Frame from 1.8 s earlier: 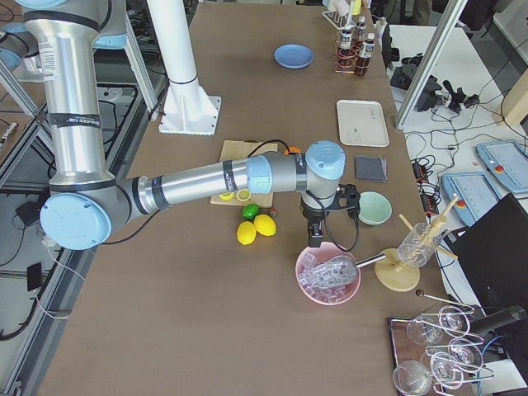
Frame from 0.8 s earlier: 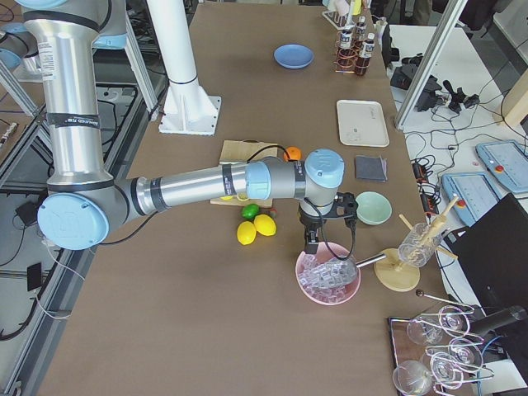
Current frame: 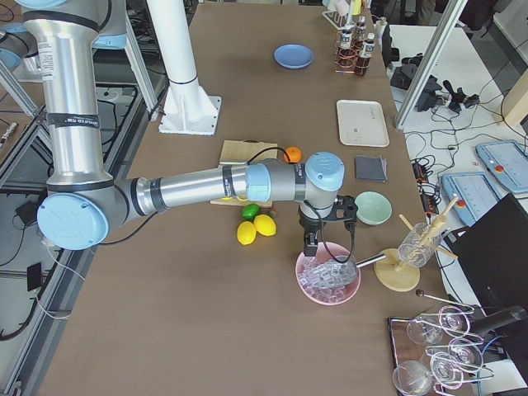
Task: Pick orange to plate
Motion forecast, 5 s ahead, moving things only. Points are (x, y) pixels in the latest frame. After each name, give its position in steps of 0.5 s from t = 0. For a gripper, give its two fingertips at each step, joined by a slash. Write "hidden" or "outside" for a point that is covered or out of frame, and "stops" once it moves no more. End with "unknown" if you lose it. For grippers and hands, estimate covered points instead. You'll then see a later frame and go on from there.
robot's left gripper: outside/(300, 4) outside/(300, 5) outside/(300, 5) outside/(300, 5) outside/(300, 5) outside/(300, 5) outside/(302, 5) (307, 0)/(304, 6) (304, 18)/(302, 22) (299, 37)/(297, 41) (296, 46)/(293, 50)
robot's right gripper: (306, 225)/(307, 252) (306, 224)/(308, 252) (307, 224)/(308, 251) (307, 223)/(309, 251) (308, 223)/(309, 250) (308, 222)/(309, 250) (308, 222)/(309, 249) (310, 218)/(310, 245) (314, 205)/(313, 230) (315, 197)/(313, 221) (315, 194)/(312, 218)

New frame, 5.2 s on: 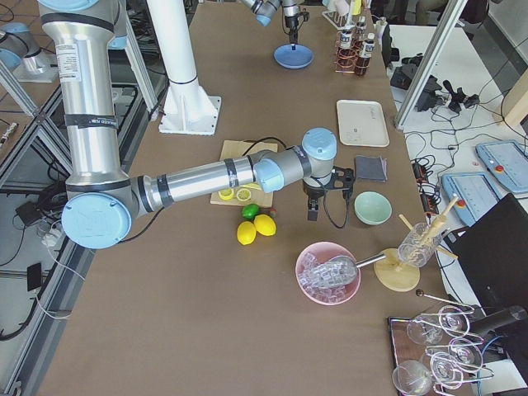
blue plate: (294, 56) (296, 53) (299, 49) (299, 55) (297, 71) (295, 87) (286, 105) (282, 116) stops
robot's left gripper: (296, 47)/(293, 51) (295, 52)/(294, 52) (297, 46)/(297, 46) (305, 41)/(305, 41) (301, 55)/(301, 55) (293, 79)/(293, 79) (281, 97)/(281, 97) (281, 102)/(281, 102) (287, 96)/(288, 99) (290, 88)/(294, 93) (291, 88)/(295, 92)
robot's right gripper: (315, 194)/(312, 218) (315, 194)/(313, 218) (316, 192)/(314, 216) (317, 180)/(316, 203) (315, 157)/(313, 177) (306, 137)/(303, 155) (298, 134)/(295, 150) (294, 134)/(292, 150) (291, 133)/(289, 149) (291, 140)/(290, 155) (292, 146)/(290, 160)

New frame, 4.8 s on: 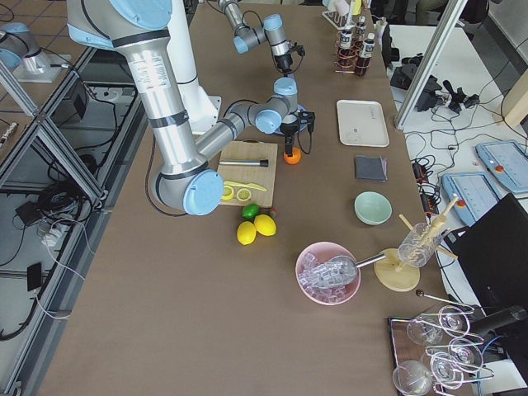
orange: (292, 155) (293, 149) (294, 143) (292, 136) (288, 126) (283, 117) stops
robot's left gripper: (291, 88)/(294, 93) (292, 87)/(296, 92) (297, 82)/(300, 87) (310, 65)/(308, 73) (314, 44)/(311, 53) (309, 38)/(308, 46) (309, 36)/(308, 45) (310, 35)/(309, 43) (307, 29)/(305, 38) (305, 11)/(302, 20) outside/(297, 3)
robot's right gripper: (292, 143)/(290, 158) (290, 148)/(289, 162) (290, 145)/(289, 157) (292, 123)/(291, 135) (284, 112)/(283, 122) (280, 112)/(280, 122) (282, 113)/(281, 122) (283, 107)/(282, 119) (288, 100)/(286, 113) (300, 132)/(302, 148) (307, 188)/(313, 210)

